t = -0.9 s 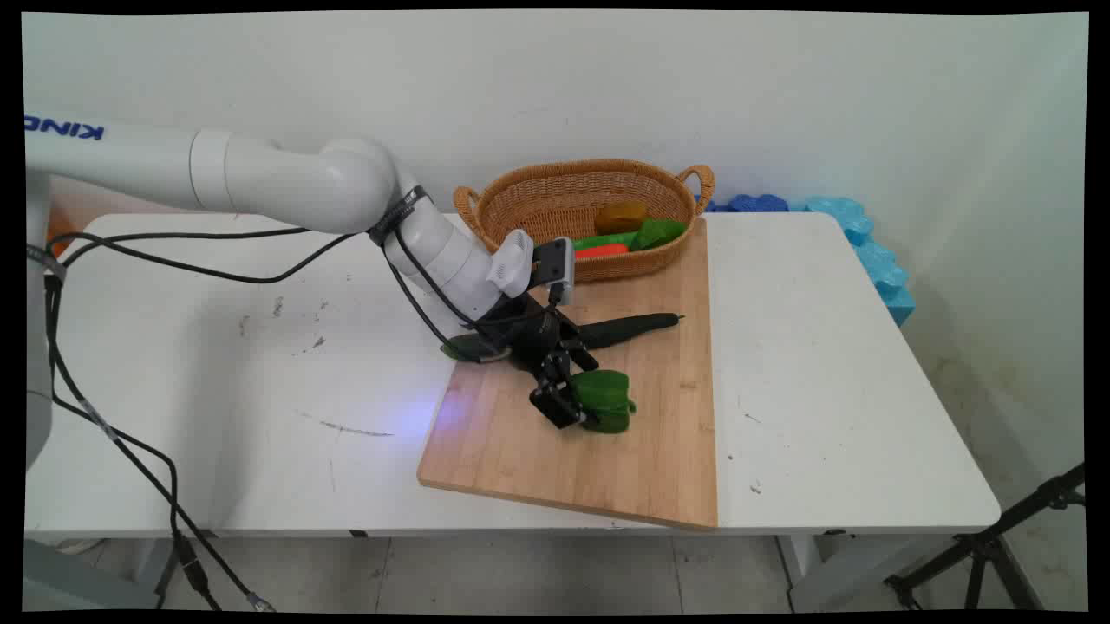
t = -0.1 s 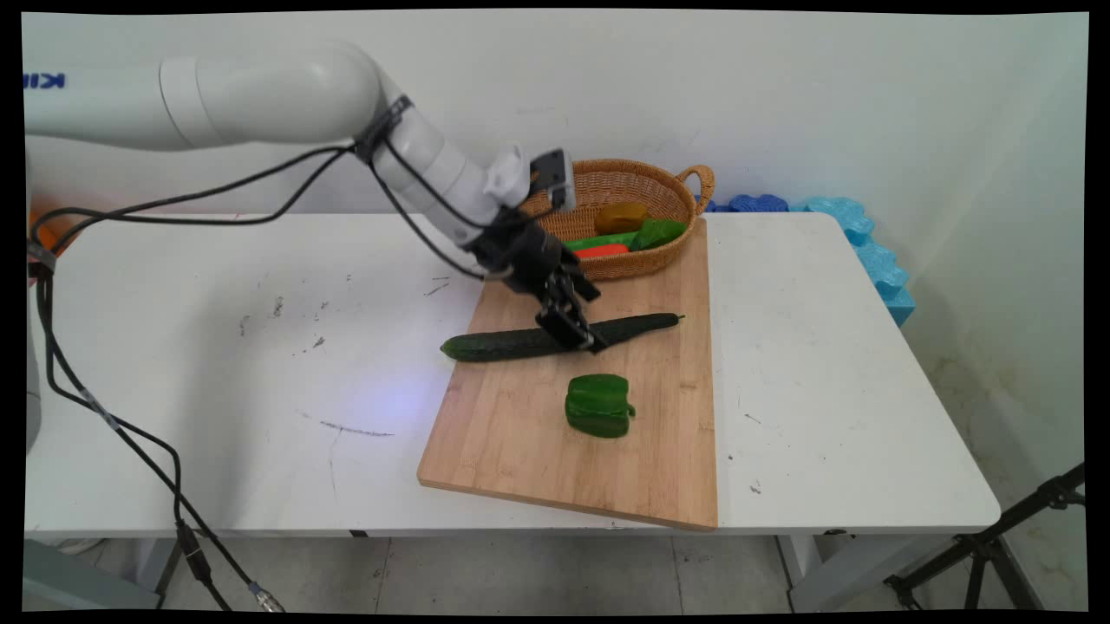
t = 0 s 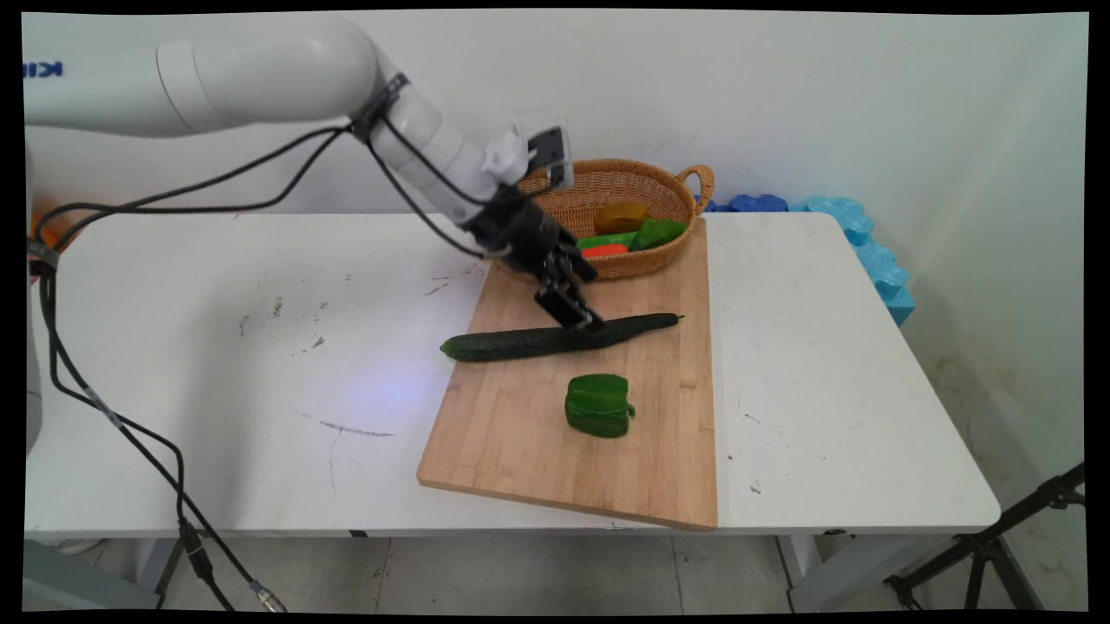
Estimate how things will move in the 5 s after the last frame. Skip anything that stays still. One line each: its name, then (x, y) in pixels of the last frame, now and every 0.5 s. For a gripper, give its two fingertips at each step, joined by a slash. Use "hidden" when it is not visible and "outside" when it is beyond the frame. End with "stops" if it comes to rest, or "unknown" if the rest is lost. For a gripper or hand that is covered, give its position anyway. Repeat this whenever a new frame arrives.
brown potato: (621, 218) (621, 218) (621, 218) (621, 218) (621, 218) (621, 217) (622, 214) (609, 203) (593, 191) (577, 179) (546, 218)
black two-finger gripper: (593, 328)/(595, 276) (590, 272)/(586, 223) (590, 243)/(586, 197) (604, 240)/(599, 196) (619, 236)/(612, 195) (628, 232)/(620, 196) (631, 229)/(622, 199) (618, 219)/(610, 189) (603, 207)/(595, 177) (587, 195)/(580, 165) (557, 236)/(552, 203)

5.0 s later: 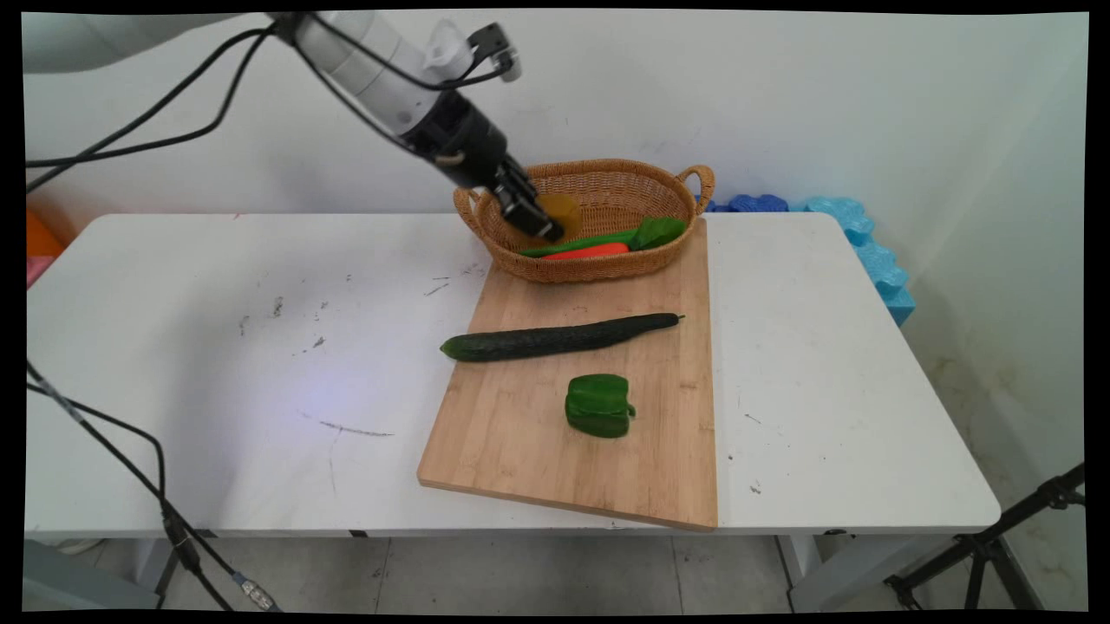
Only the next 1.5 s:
brown potato: (546, 218) (511, 285) (494, 347) (501, 382)
black two-finger gripper: (557, 236)/(552, 203) (519, 304)/(516, 268) (500, 368)/(500, 330) (505, 403)/(505, 365)

